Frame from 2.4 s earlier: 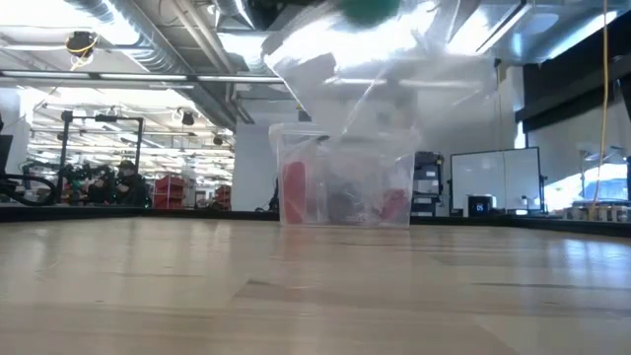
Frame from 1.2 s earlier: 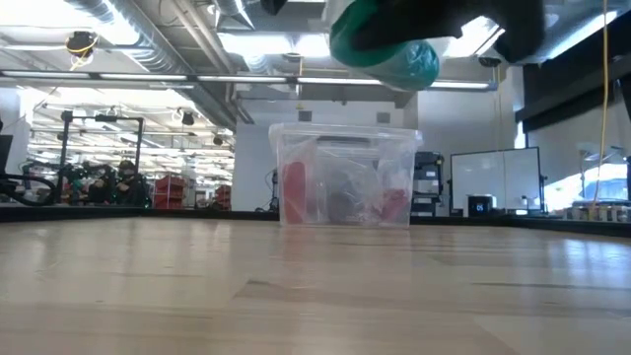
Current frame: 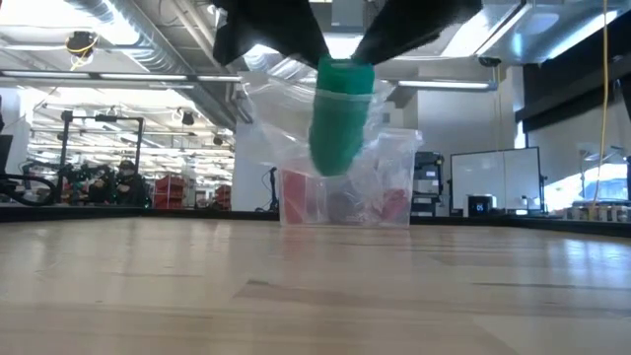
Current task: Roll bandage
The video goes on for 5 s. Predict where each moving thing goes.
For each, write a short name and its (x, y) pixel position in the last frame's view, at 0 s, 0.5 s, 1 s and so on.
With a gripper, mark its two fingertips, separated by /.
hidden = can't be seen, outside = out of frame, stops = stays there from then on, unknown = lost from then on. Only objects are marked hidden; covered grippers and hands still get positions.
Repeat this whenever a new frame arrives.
green bandage roll: (341, 115) (364, 57) (376, 29) (404, 26) (403, 34) (371, 39) (412, 158) (399, 177) (394, 185) (393, 186) (366, 176)
clear zipper bag: (321, 136) (350, 65) (371, 31) (409, 30) (410, 35) (371, 44) (392, 136) (388, 150) (388, 156) (391, 156) (376, 150)
robot's left gripper: (326, 66)/(326, 66) outside outside outside outside outside (315, 45)/(312, 27) (276, 136)/(274, 129) (287, 155)/(287, 149) (313, 154)/(316, 151) (307, 131)/(307, 131)
robot's right gripper: (350, 60)/(355, 64) outside/(445, 5) (464, 11)/(441, 19) outside outside outside (435, 72)/(435, 72) (431, 107)/(431, 107) (432, 106)/(432, 106) (431, 106)/(431, 106) (451, 101)/(447, 102)

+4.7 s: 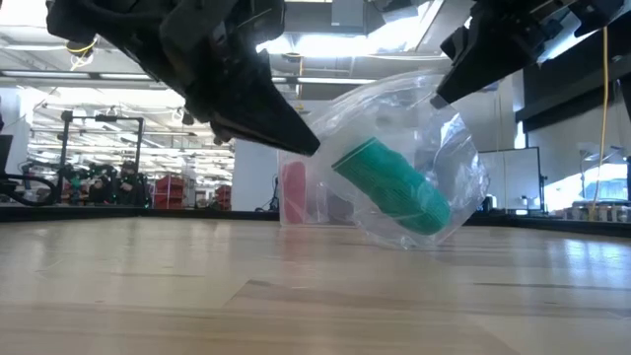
green bandage roll: (392, 186) (349, 169) (350, 166) (345, 178) (361, 177) (374, 171) (389, 172) (405, 173) (392, 175) (371, 178) (350, 180)
clear zipper bag: (392, 156) (365, 146) (370, 144) (370, 154) (375, 152) (387, 149) (402, 146) (416, 144) (408, 146) (394, 151) (379, 155)
robot's left gripper: (315, 151)/(316, 151) (290, 108)/(290, 108) (294, 100)/(294, 100) (294, 102)/(294, 101) (291, 104)/(291, 103) (277, 113)/(277, 112) (297, 98)/(297, 98) (319, 121)/(324, 112) (340, 107)/(342, 104) (334, 84)/(334, 84) (329, 87)/(329, 87)
robot's right gripper: (432, 106)/(432, 106) (451, 44)/(440, 51) (291, 47)/(290, 57) (277, 74)/(277, 78) (282, 84)/(282, 84) (324, 92)/(323, 92) (329, 81)/(329, 81) (328, 79)/(328, 80) (326, 77)/(326, 77) (316, 31)/(316, 36) (320, 56)/(318, 63)

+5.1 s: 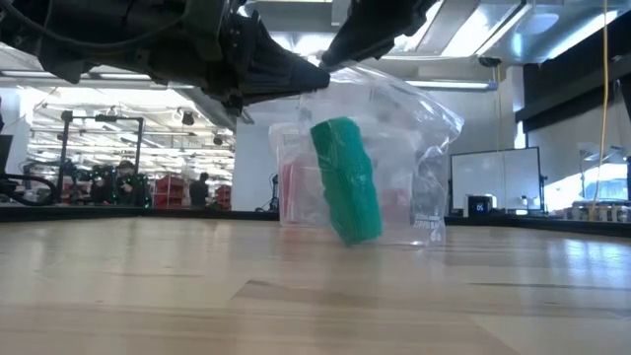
green bandage roll: (346, 180) (352, 180) (358, 179) (376, 181) (379, 181) (378, 182) (384, 182) (382, 182) (381, 182) (398, 183) (415, 183)
clear zipper bag: (377, 156) (391, 159) (404, 162) (411, 164) (407, 163) (404, 162) (413, 165) (410, 165) (408, 165) (431, 169) (455, 173)
robot's left gripper: (329, 86)/(329, 86) (330, 81)/(330, 81) (328, 71)/(328, 71) (333, 74)/(335, 69) (349, 93)/(354, 86) (345, 82)/(347, 78) (342, 81)/(346, 74) (344, 84)/(347, 77) (344, 86)/(345, 86) (321, 88)/(321, 88) (338, 82)/(340, 81)
robot's right gripper: (325, 63)/(323, 68) (322, 61)/(321, 62) (341, 80)/(341, 82) (347, 83)/(346, 84) (346, 82)/(345, 84) (346, 81)/(345, 82) (350, 86)/(349, 87) (348, 85)/(347, 86) (346, 83)/(345, 84) (349, 109)/(349, 110) (386, 116)/(386, 116)

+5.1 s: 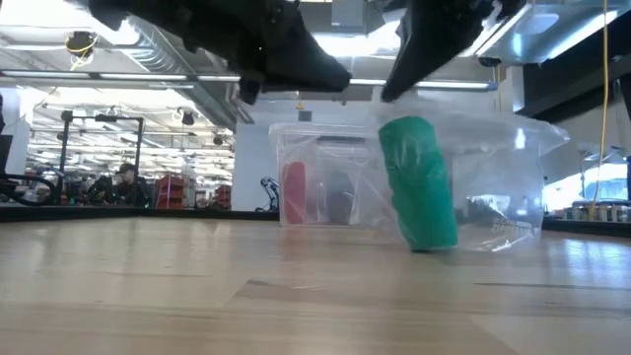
green bandage roll: (418, 183) (398, 160) (387, 146) (387, 145) (377, 146) (375, 145) (338, 134) (285, 131) (312, 144) (375, 181) (298, 211)
clear zipper bag: (459, 174) (426, 141) (401, 121) (390, 120) (377, 120) (375, 120) (357, 122) (312, 128) (339, 125) (385, 138) (276, 209)
robot's left gripper: (344, 87)/(348, 83) (367, 51)/(373, 35) (364, 60)/(370, 49) (373, 40)/(373, 40) (373, 38)/(373, 38) (373, 36)/(373, 36) (374, 27)/(374, 27) (371, 37)/(371, 37) (370, 36)/(370, 35) (369, 43)/(372, 39) (349, 94)/(354, 88)
robot's right gripper: (385, 102)/(385, 102) (372, 34)/(371, 36) (362, 22)/(362, 24) (356, 12)/(355, 16) outside/(364, 7) (361, 4)/(359, 12) (365, 17)/(364, 22) (381, 58)/(380, 61) (388, 67)/(388, 67) (403, 69)/(398, 79) (462, 187)/(447, 186)

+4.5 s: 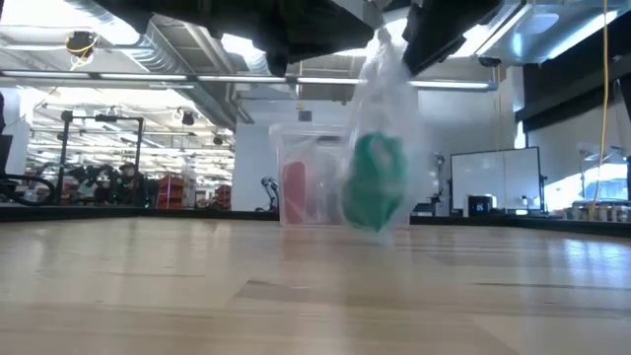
green bandage roll: (375, 181) (298, 211) (298, 211) (342, 165) (386, 120) (431, 74) (419, 88) (407, 97) (394, 89) (380, 81) (366, 67)
clear zipper bag: (385, 138) (276, 209) (276, 209) (325, 155) (373, 101) (422, 47) (414, 54) (406, 58) (396, 54) (386, 50) (378, 39)
robot's left gripper: (369, 43)/(372, 39) (349, 94)/(354, 88) (256, 106)/(254, 99) (234, 89)/(232, 81) (249, 61)/(247, 51) (274, 5)/outside (281, 94)/(284, 83) (298, 97)/(299, 76) (304, 68)/(302, 45) (295, 93)/(296, 74) (288, 44)/(288, 21)
robot's right gripper: (403, 69)/(398, 79) (462, 187)/(447, 186) (386, 117)/(358, 112) (287, 207)/(273, 172) (296, 136)/(296, 135) outside outside outside outside stops

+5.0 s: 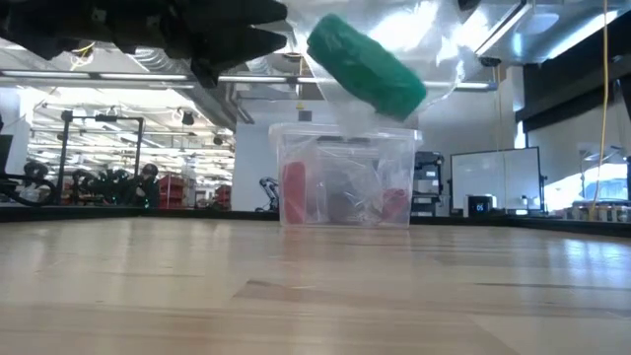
green bandage roll: (366, 67) (375, 90) (378, 88) (376, 90) (312, 128) (309, 144) (304, 150) (268, 168) (265, 178) (269, 182) (267, 182)
clear zipper bag: (378, 39) (383, 51) (385, 49) (386, 51) (337, 104) (333, 119) (330, 127) (306, 152) (306, 165) (308, 170) (305, 170)
robot's left gripper: (288, 44)/(288, 21) (288, 53)/(288, 30) (289, 40)/(290, 25) (293, 38)/(293, 38) (265, 43)/(265, 43) (262, 58)/(262, 58) (261, 62)/(261, 62) (260, 62)/(260, 62) (261, 56)/(261, 56) (264, 80)/(264, 76) (285, 84)/(285, 77)
robot's right gripper: outside outside outside outside outside (266, 8)/(268, 25) (251, 40)/(253, 49) (258, 54)/(259, 57) (287, 99)/(287, 100) (289, 88)/(289, 90) (287, 86)/(287, 87)

